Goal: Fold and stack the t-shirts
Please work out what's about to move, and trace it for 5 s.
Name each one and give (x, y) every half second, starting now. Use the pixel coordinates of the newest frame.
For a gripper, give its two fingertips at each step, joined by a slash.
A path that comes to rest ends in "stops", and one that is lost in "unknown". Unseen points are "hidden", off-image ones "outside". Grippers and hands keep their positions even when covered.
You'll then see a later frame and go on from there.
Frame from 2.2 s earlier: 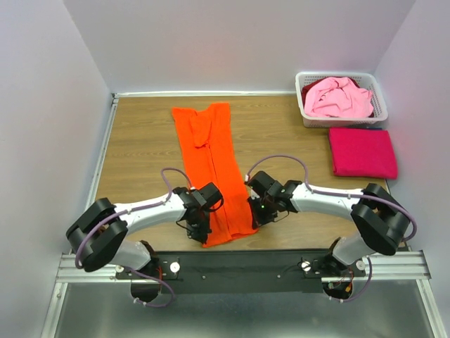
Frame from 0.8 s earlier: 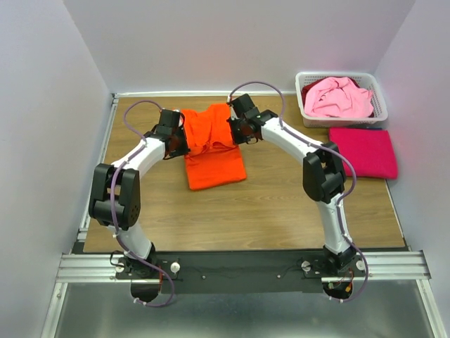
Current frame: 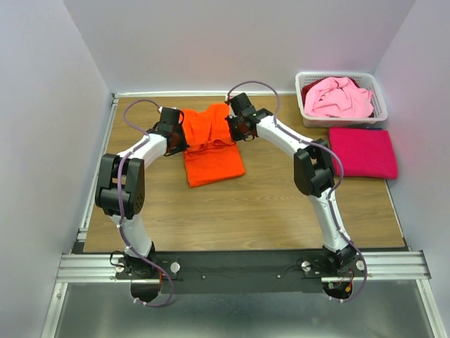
orange t-shirt: (210, 145) (210, 145) (210, 145) (211, 147) (210, 155) (209, 161) stops
robot's left gripper: (184, 149)/(184, 149) (178, 152)/(185, 150) (206, 162)/(206, 162) (211, 173)/(211, 173) (210, 185)/(210, 185) (203, 183)/(203, 183) (200, 188)/(200, 188) (199, 191)/(199, 191) (194, 188)/(194, 188) (201, 189)/(201, 189) (201, 197)/(201, 197)
robot's right gripper: (233, 140)/(233, 140) (233, 138)/(236, 137) (221, 145)/(222, 145) (217, 152)/(218, 152) (207, 125)/(210, 124) (212, 149)/(213, 148) (201, 168)/(202, 168) (193, 158)/(194, 157) (192, 139)/(196, 138) (219, 169)/(221, 169) (242, 181)/(244, 183)

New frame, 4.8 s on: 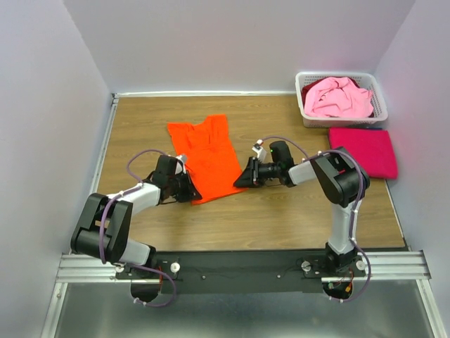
orange t-shirt: (209, 161) (209, 161) (209, 161) (209, 161) (209, 161) (209, 161) (212, 160) (219, 158) (227, 157) (230, 156) (231, 157)
robot's left gripper: (201, 197)/(201, 197) (199, 197)/(199, 197) (188, 153)/(188, 153) (184, 158)/(184, 158) (176, 149)/(179, 148) (174, 180)/(186, 177) (155, 168)/(177, 160) (165, 169)/(186, 164) (186, 179)/(206, 177) (192, 186)/(207, 185) (192, 190)/(203, 191)
robot's right gripper: (234, 184)/(236, 186) (246, 180)/(247, 182) (224, 141)/(226, 142) (216, 142)/(218, 145) (225, 138)/(231, 140) (229, 161)/(237, 159) (214, 146)/(220, 144) (225, 150)/(231, 148) (243, 148)/(251, 146) (256, 191)/(265, 190) (255, 192)/(265, 191)

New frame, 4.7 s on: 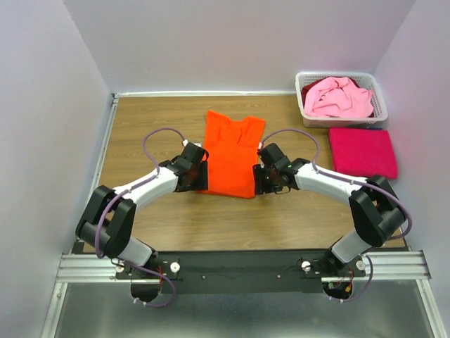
orange t-shirt: (231, 156) (231, 157) (231, 158) (231, 159) (230, 160) (230, 161) (230, 161) (231, 173) (238, 184) (237, 175) (236, 164)
robot's left gripper: (192, 187)/(205, 187) (193, 190)/(203, 190) (201, 189)/(201, 189) (205, 195)/(205, 195) (205, 196)/(205, 196) (205, 197)/(205, 197) (206, 197)/(206, 197) (207, 208)/(207, 208) (217, 210)/(217, 210) (209, 173)/(209, 173) (205, 154)/(205, 154)
robot's right gripper: (256, 192)/(265, 191) (255, 192)/(264, 191) (251, 189)/(262, 189) (249, 195)/(259, 195) (248, 197)/(257, 196) (253, 198)/(260, 198) (255, 199)/(259, 198) (260, 205)/(260, 205) (275, 205)/(275, 205) (270, 162)/(270, 162) (261, 146)/(261, 146)

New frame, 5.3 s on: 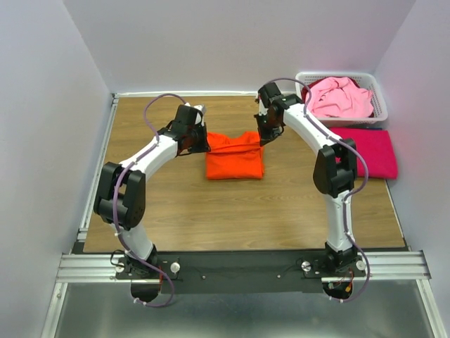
orange t-shirt: (235, 156) (236, 161) (239, 197) (237, 206) (229, 203) (223, 199) (220, 200) stops
robot's left gripper: (209, 149)/(209, 149) (210, 183)/(210, 183) (224, 243)/(224, 243) (221, 213)/(221, 213) (200, 186)/(200, 186) (195, 180)/(195, 180) (189, 192)/(189, 192) (185, 174)/(189, 173) (202, 190)/(202, 190) (192, 184)/(192, 184) (195, 173)/(195, 173)
robot's right gripper: (262, 145)/(262, 145) (269, 179)/(269, 179) (282, 230)/(282, 230) (271, 194)/(271, 194) (251, 169)/(251, 169) (247, 173)/(247, 173) (245, 174)/(248, 173) (237, 161)/(242, 161) (226, 173)/(229, 174) (224, 166)/(226, 167) (224, 163)/(227, 165)

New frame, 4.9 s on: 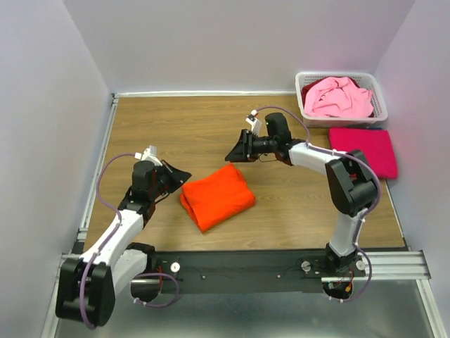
orange t-shirt: (218, 198) (219, 198) (220, 199) (221, 200) (222, 201) (222, 197) (221, 181) (218, 178) stops
robot's left gripper: (191, 174)/(191, 174) (208, 210)/(208, 210) (201, 198)/(201, 198) (175, 178)/(181, 175) (180, 196)/(190, 191) (190, 202)/(194, 200) (192, 167)/(193, 167) (188, 160)/(196, 157) (200, 164)/(202, 163) (203, 165)/(208, 163) (194, 200)/(194, 199)
robot's right gripper: (225, 160)/(229, 161) (228, 200)/(232, 203) (224, 196)/(228, 200) (200, 211)/(205, 215) (203, 192)/(209, 194) (226, 178)/(232, 181) (235, 164)/(240, 167) (231, 146)/(236, 149) (233, 152)/(238, 157) (230, 159)/(234, 163) (238, 188)/(242, 193)

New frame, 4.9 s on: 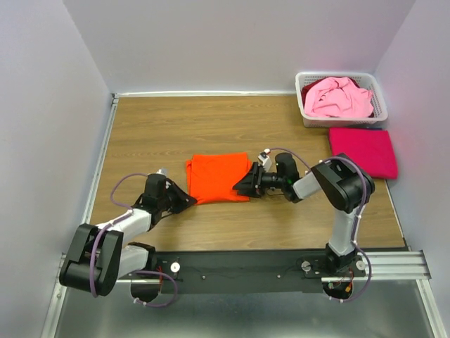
orange t-shirt: (219, 177) (223, 178) (225, 178) (225, 178) (225, 178) (226, 179) (229, 179) (230, 179) (250, 171) (284, 164) (317, 156)
robot's left gripper: (196, 200)/(196, 199) (188, 177)/(197, 172) (251, 179)/(261, 183) (253, 194)/(262, 202) (252, 198)/(255, 200) (251, 197)/(251, 197) (257, 190)/(257, 190) (259, 188)/(264, 192) (216, 135)/(232, 141) (179, 144)/(199, 146) (175, 141)/(194, 143)
robot's right gripper: (234, 188)/(238, 193) (246, 172)/(253, 175) (284, 166)/(303, 173) (299, 168)/(318, 177) (291, 171)/(309, 180) (272, 173)/(283, 184) (252, 173)/(259, 185) (250, 180)/(250, 180) (271, 171)/(271, 171) (307, 158)/(307, 158) (339, 144)/(339, 144)

